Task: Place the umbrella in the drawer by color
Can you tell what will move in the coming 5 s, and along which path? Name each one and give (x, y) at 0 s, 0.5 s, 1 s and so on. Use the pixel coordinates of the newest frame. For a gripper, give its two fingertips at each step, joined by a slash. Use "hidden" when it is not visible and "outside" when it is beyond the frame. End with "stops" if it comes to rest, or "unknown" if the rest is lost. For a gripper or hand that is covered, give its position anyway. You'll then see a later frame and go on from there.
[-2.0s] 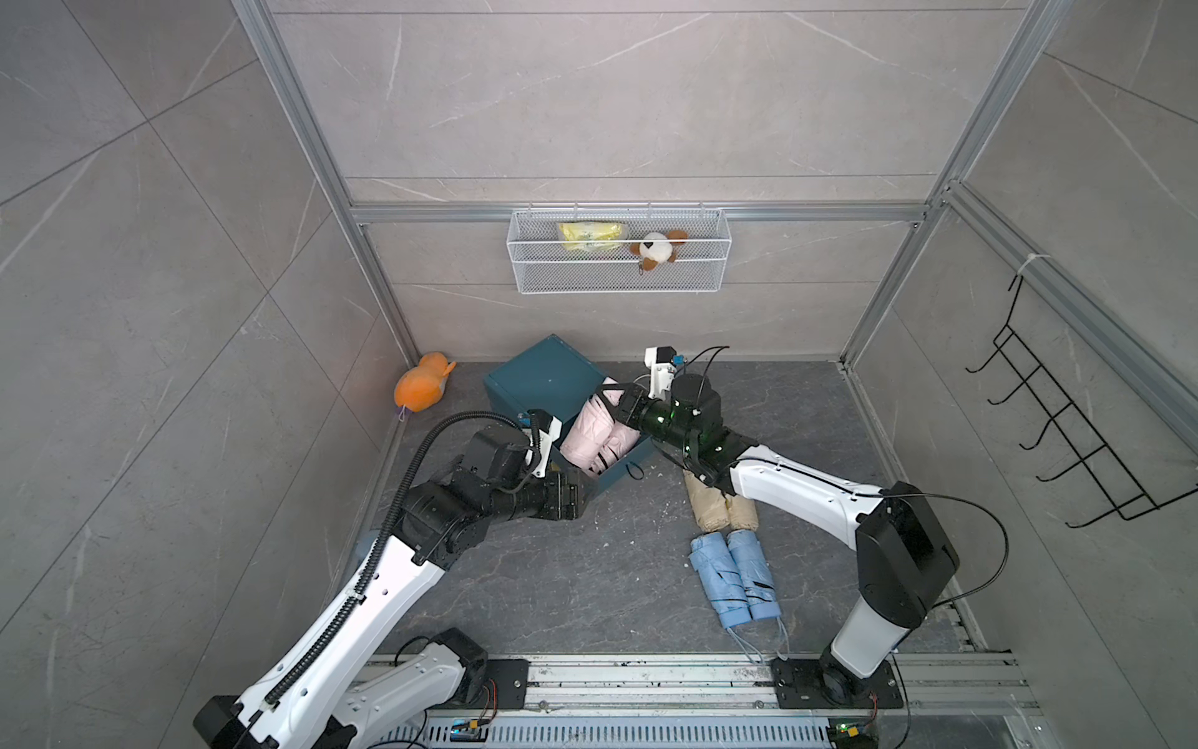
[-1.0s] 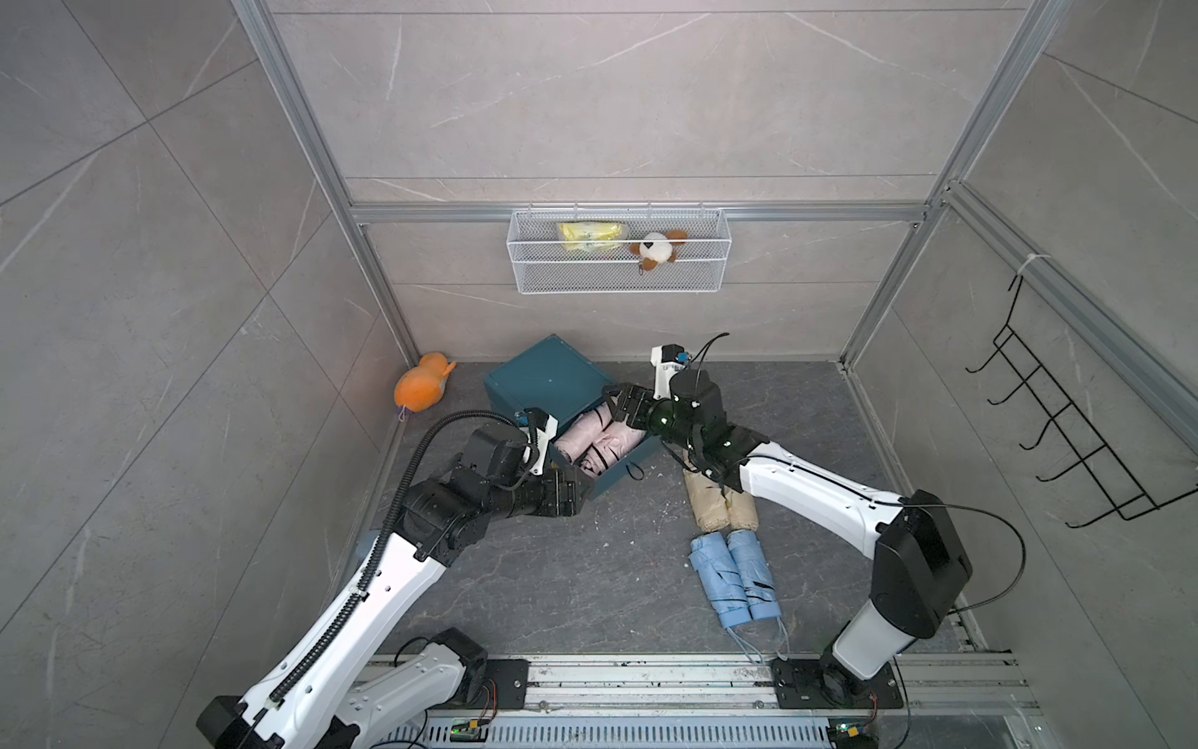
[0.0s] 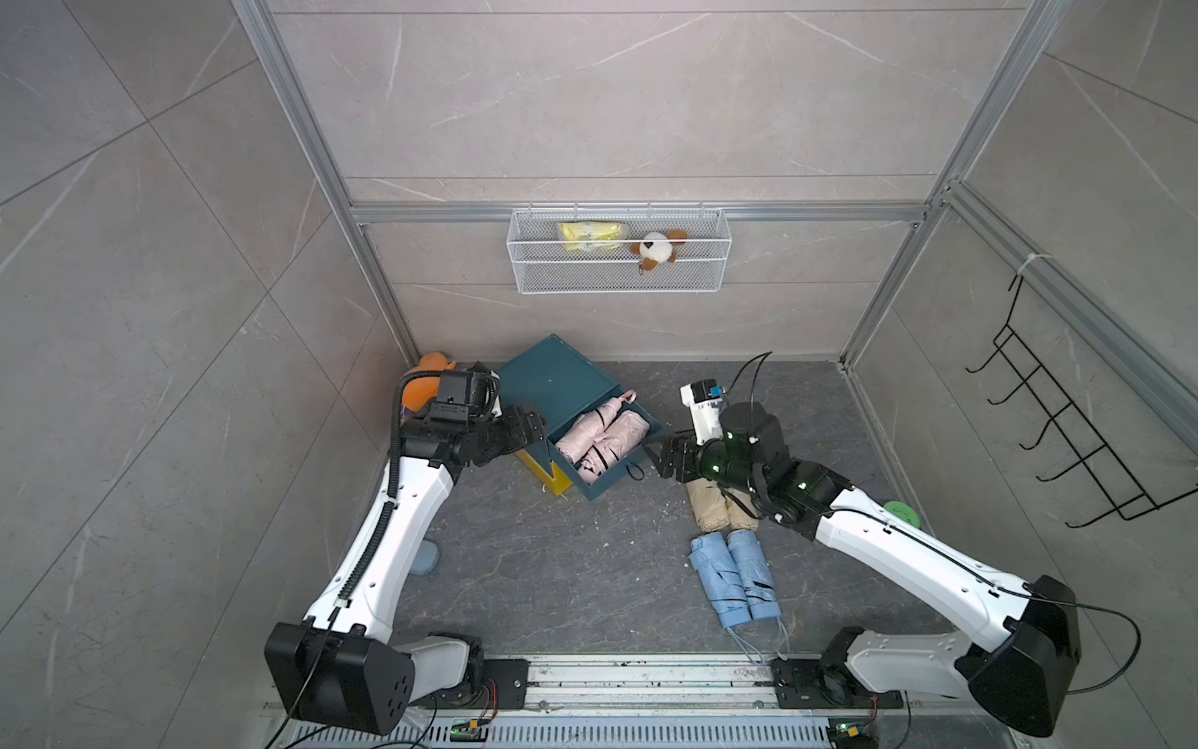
pink folded umbrella: (593, 425) (593, 425) (592, 424) (585, 416) (569, 403) hidden hidden hidden hidden hidden hidden
teal drawer: (605, 444) (605, 444) (604, 443) (596, 435) (578, 415) (564, 398) stops
robot's left gripper: (507, 440)/(547, 423) (514, 433)/(551, 413) (520, 425)/(551, 407) (523, 421)/(553, 404) stops
robot's right gripper: (642, 443)/(673, 436) (635, 488)/(662, 477) (620, 482)/(641, 474) (611, 462)/(621, 458) (595, 440)/(605, 437) (578, 421)/(594, 420) (577, 429)/(600, 427) (597, 443)/(621, 442) (593, 448)/(614, 450) (584, 438)/(601, 442) (588, 440)/(592, 441)

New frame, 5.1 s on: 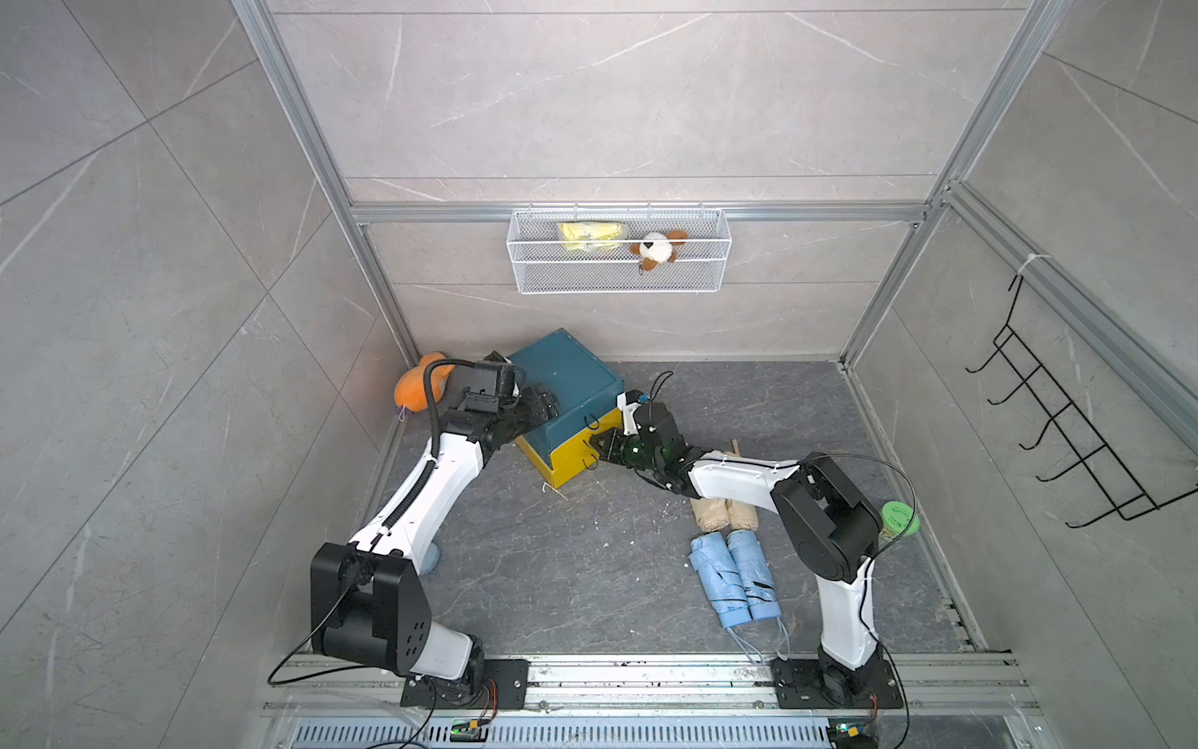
yellow drawer: (567, 423) (581, 436) (601, 453) stops
robot's left gripper: (528, 418)/(558, 401) (528, 418)/(558, 401) (528, 418)/(558, 402) (528, 418)/(558, 401) (528, 421)/(561, 403) (522, 433)/(559, 415) (553, 434)/(595, 425) (600, 481)/(641, 483) (619, 498)/(659, 505) stops
robot's right gripper: (591, 440)/(592, 441) (606, 455)/(608, 456) (624, 476)/(625, 476) (628, 482)/(630, 482) (626, 477)/(646, 479) (644, 470)/(671, 469) (670, 452)/(703, 451) (682, 471)/(715, 471) (682, 472)/(715, 473) (684, 485)/(713, 484) (693, 471)/(706, 472)

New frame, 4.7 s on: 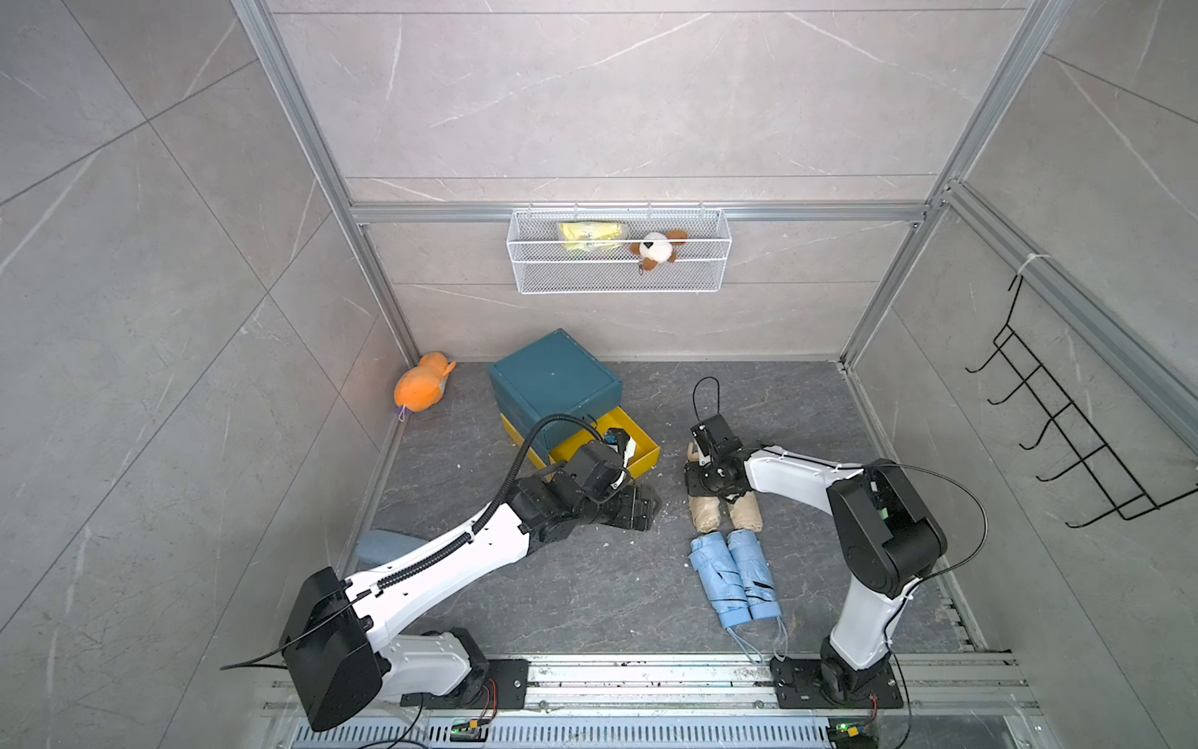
beige folded umbrella: (702, 489) (700, 466) (697, 445) (690, 439) (687, 434) (688, 433) (684, 439) (681, 450) (681, 455) (680, 455) (669, 450)
robot's left gripper: (620, 497)/(659, 504) (616, 491)/(658, 499) (636, 466)/(674, 470) (663, 456)/(696, 458) (673, 453)/(703, 454) (686, 453)/(698, 453) (679, 462)/(689, 462) (675, 476)/(684, 476) (678, 478)/(687, 479) (672, 476)/(689, 476) (625, 460)/(653, 461)
robot's right gripper: (690, 485)/(704, 485) (697, 447)/(710, 448) (680, 427)/(688, 432) (673, 413)/(677, 419) (673, 412)/(676, 418) (673, 409)/(677, 417) (686, 406)/(694, 418) (680, 426)/(693, 434) (676, 428)/(684, 435) (674, 430)/(677, 434) (674, 421)/(678, 426)

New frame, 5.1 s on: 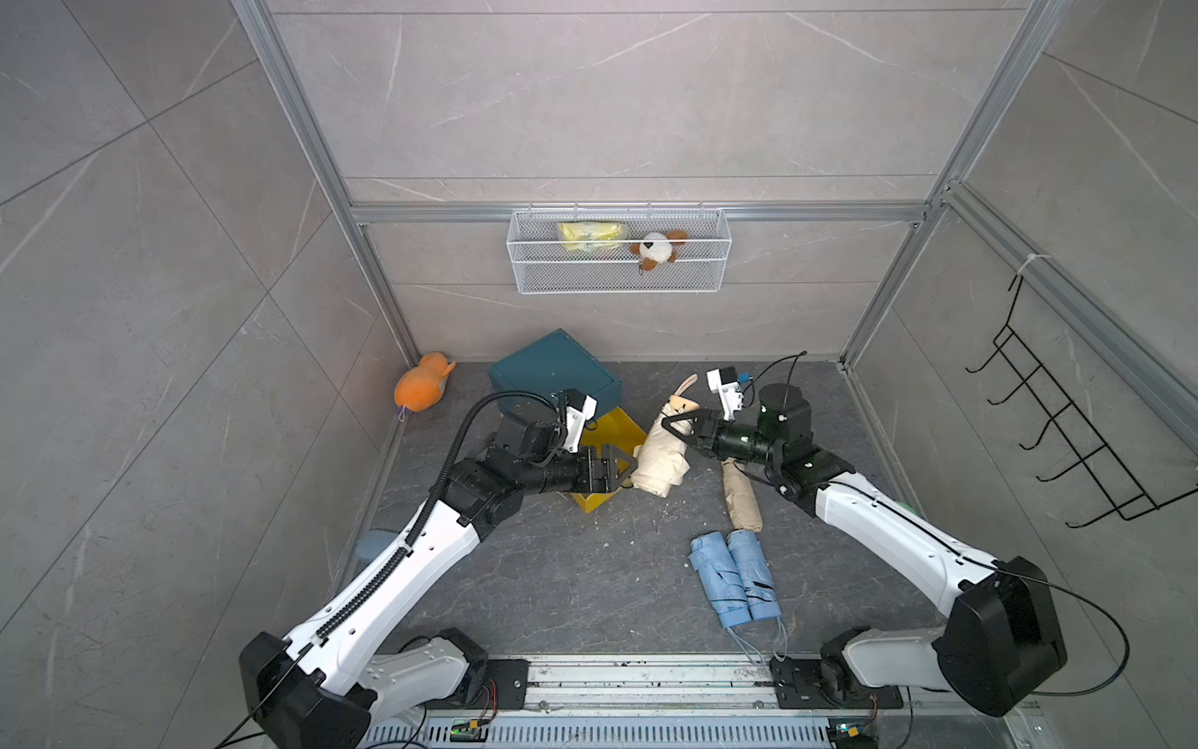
beige folded umbrella: (665, 448) (627, 449) (610, 451) (605, 457) (606, 459) (606, 462) (606, 463) hidden hidden hidden hidden
robot's left gripper: (603, 464)/(636, 464) (559, 490)/(599, 489) (548, 498)/(589, 497) (548, 502)/(589, 501) (549, 501)/(590, 500) (551, 500)/(592, 498) (585, 491)/(624, 495) (654, 492)/(692, 504) stops
robot's right gripper: (663, 422)/(667, 426) (627, 427)/(634, 430) (614, 428)/(621, 432) (605, 434)/(613, 438) (604, 431)/(625, 440) (634, 407)/(661, 416) (680, 419)/(717, 426) (702, 456)/(740, 462) (713, 474)/(751, 480) (718, 484)/(753, 489) (721, 480)/(738, 482)

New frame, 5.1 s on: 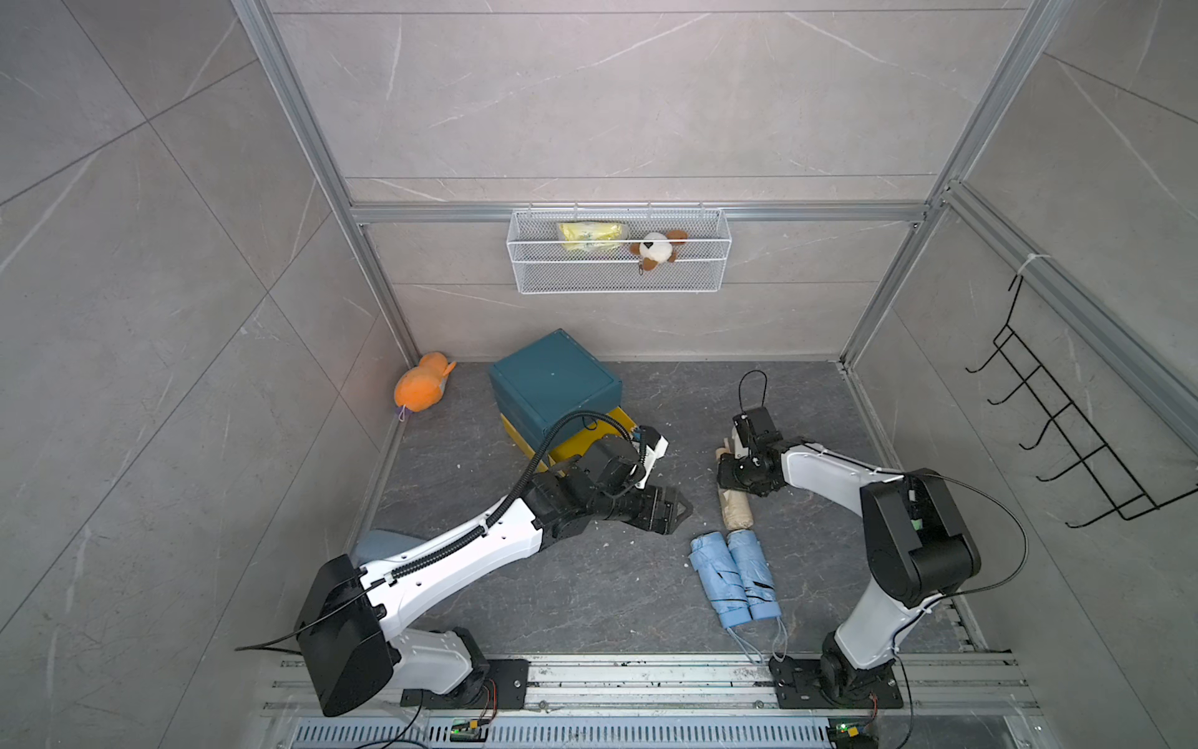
beige folded umbrella: (732, 489) (707, 462) (678, 449) (659, 444) (649, 441) (649, 448) (661, 462) (664, 468) (664, 470) (659, 466) (643, 442)
robot's left gripper: (654, 498)/(691, 509) (632, 486)/(672, 496) (633, 479)/(673, 486) (640, 474)/(679, 481) (643, 470)/(658, 471) (639, 476)/(654, 478) (648, 486)/(662, 489) (649, 495)/(662, 499) (645, 496)/(660, 501) (632, 485)/(663, 497) (590, 477)/(626, 483)
robot's right gripper: (719, 479)/(735, 482) (696, 445)/(706, 452) (669, 421)/(674, 430) (642, 424)/(646, 433) (639, 419)/(642, 428) (657, 409)/(667, 425) (664, 433)/(686, 442) (655, 445)/(672, 455) (656, 450)/(664, 455) (654, 446)/(660, 451) (643, 418)/(649, 423)

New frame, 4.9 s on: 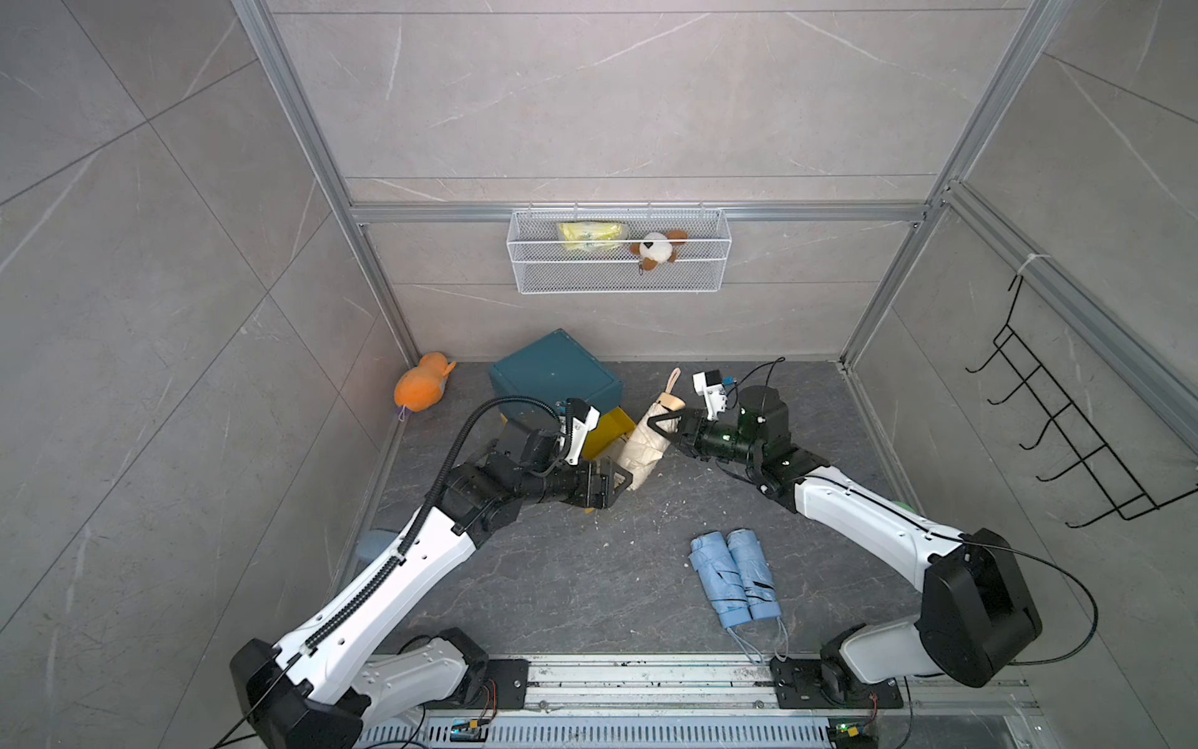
beige folded umbrella: (648, 442) (610, 440) (601, 442) (598, 445) (591, 444) stops
robot's left gripper: (596, 472)/(631, 479) (573, 502)/(609, 504) (566, 506)/(603, 507) (564, 510)/(601, 510) (562, 510)/(600, 510) (560, 509)/(597, 508) (556, 506)/(593, 504) (542, 473)/(582, 465) (522, 451)/(560, 432) (517, 428)/(553, 406) (516, 423)/(549, 400)
robot's right gripper: (649, 421)/(654, 427) (610, 416)/(616, 421) (601, 420)/(607, 424) (600, 423)/(608, 428) (601, 416)/(621, 427) (612, 406)/(636, 415) (618, 409)/(634, 415) (631, 416)/(655, 421) (632, 464)/(661, 459) (620, 493)/(649, 484) (611, 502)/(638, 493)

